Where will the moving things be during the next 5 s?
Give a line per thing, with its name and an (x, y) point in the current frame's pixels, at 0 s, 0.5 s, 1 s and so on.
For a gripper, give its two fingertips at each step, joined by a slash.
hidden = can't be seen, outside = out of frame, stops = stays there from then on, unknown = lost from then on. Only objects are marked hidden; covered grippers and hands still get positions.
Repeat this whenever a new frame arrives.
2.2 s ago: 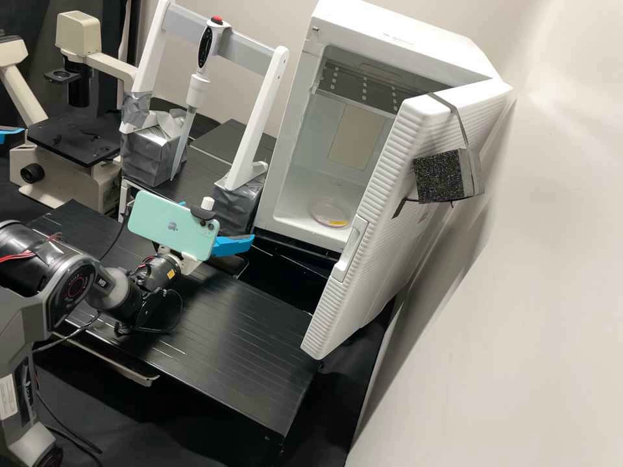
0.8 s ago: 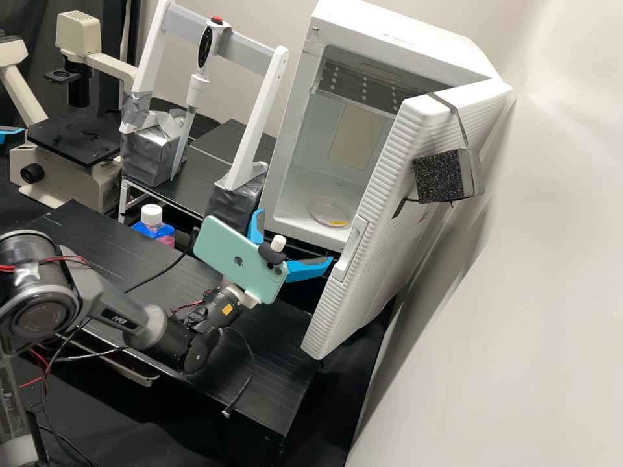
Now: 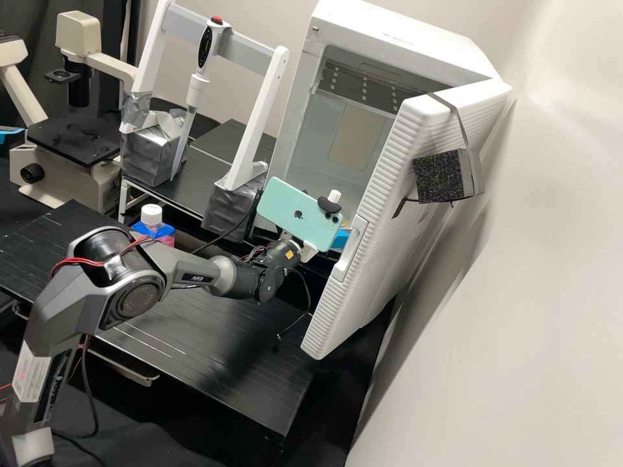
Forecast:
clear petri dish: hidden hidden hidden hidden hidden hidden hidden hidden (309, 242) (244, 224) (156, 186)
robot's right gripper: (371, 235)/(305, 192) (367, 236)/(304, 197) (368, 235)/(305, 197) (351, 220)/(319, 203) (352, 221)/(320, 203) (352, 221)/(320, 204) (351, 224)/(319, 206) (357, 230)/(324, 211) (340, 251)/(306, 227) (278, 241)/(239, 219) (175, 188)/(127, 181)

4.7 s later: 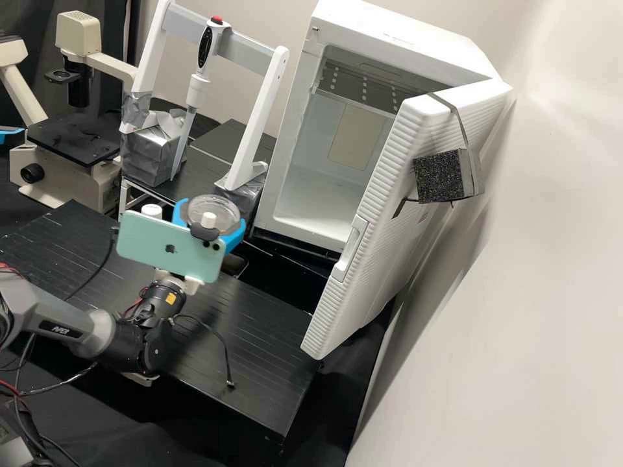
clear petri dish: (212, 215) (118, 166) (83, 136) hidden hidden hidden hidden hidden hidden hidden hidden
robot's right gripper: (241, 223)/(198, 207) (148, 166)/(97, 161) (115, 135)/(67, 133) (99, 127)/(53, 126) (93, 118)/(49, 118) (101, 130)/(59, 130) (101, 129)/(60, 129) (100, 123)/(60, 123) (98, 120)/(59, 120) (118, 125)/(39, 124) (116, 130)/(37, 128)

